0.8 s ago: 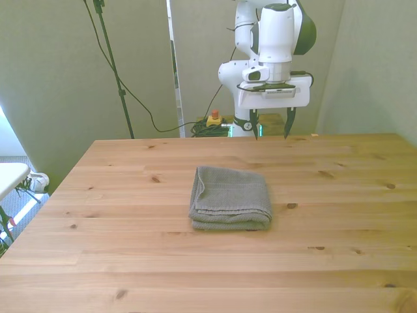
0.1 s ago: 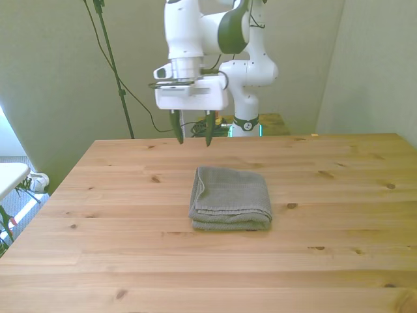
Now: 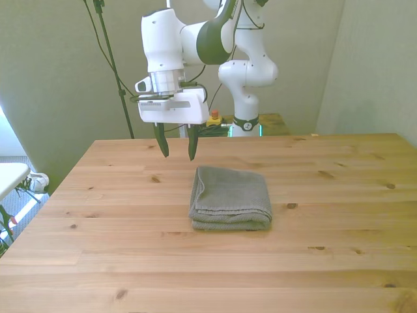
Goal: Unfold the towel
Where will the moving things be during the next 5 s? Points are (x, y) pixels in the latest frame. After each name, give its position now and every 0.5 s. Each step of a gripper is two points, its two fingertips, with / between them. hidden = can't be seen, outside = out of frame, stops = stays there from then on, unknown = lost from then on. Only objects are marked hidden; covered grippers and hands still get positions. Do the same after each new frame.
grey towel: (231, 199) (231, 199) (231, 199) (231, 199) (231, 199) (231, 199) (232, 198) (239, 198) (253, 197) (265, 198) (278, 198)
gripper: (170, 150)/(193, 153) (180, 169)/(205, 171) (197, 179)/(223, 179) (199, 179)/(226, 178) (199, 178)/(216, 178) (203, 179)/(210, 179) (214, 171)/(214, 171) (258, 164)/(258, 164) (290, 159)/(290, 159) (312, 166)/(312, 166) (327, 162)/(327, 162)

